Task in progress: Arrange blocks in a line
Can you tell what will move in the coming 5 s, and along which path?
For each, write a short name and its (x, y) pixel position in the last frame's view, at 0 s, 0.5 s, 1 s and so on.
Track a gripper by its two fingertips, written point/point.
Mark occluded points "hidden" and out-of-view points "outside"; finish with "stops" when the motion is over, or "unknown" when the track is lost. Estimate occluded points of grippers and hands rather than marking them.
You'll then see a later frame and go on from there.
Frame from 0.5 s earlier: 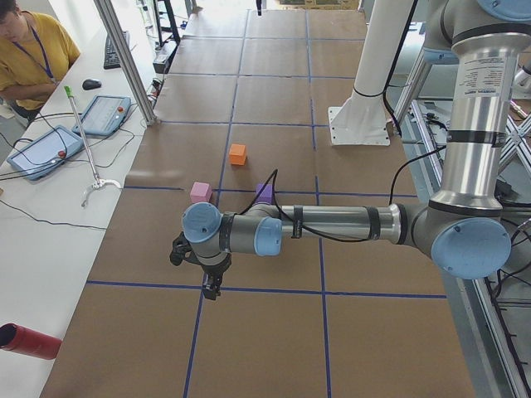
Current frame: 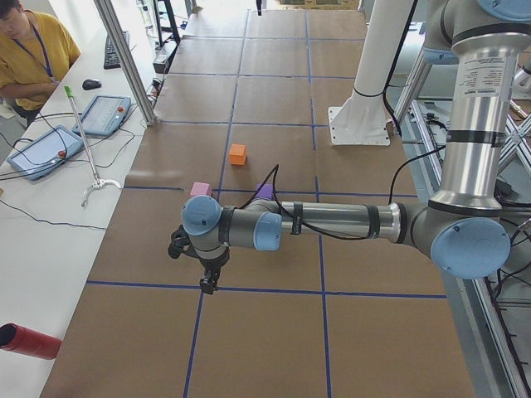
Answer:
orange block: (238, 154) (238, 154) (238, 154) (238, 154) (238, 154) (238, 154) (237, 155) (235, 166) (233, 180) (231, 193) (231, 193)
left gripper: (207, 294)/(211, 289) (215, 242)/(219, 237) (224, 190)/(227, 185) (231, 155)/(233, 150) (235, 159)/(236, 151) (238, 163)/(239, 153) (238, 163)/(238, 153) (236, 175)/(236, 164) (233, 189)/(234, 179) (231, 202)/(231, 191) (219, 199)/(221, 190)

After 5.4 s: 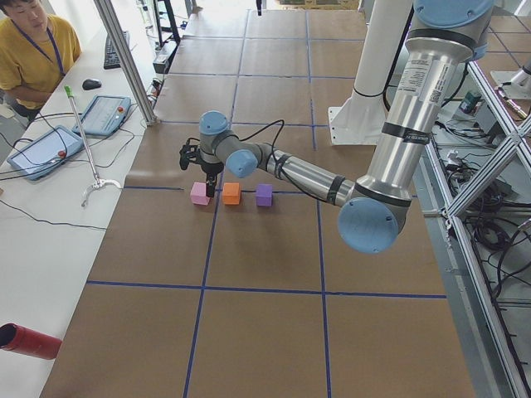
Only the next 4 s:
left gripper: (210, 197)/(212, 189) (212, 254)/(216, 244) (215, 290)/(219, 279) (217, 293)/(220, 283) stops

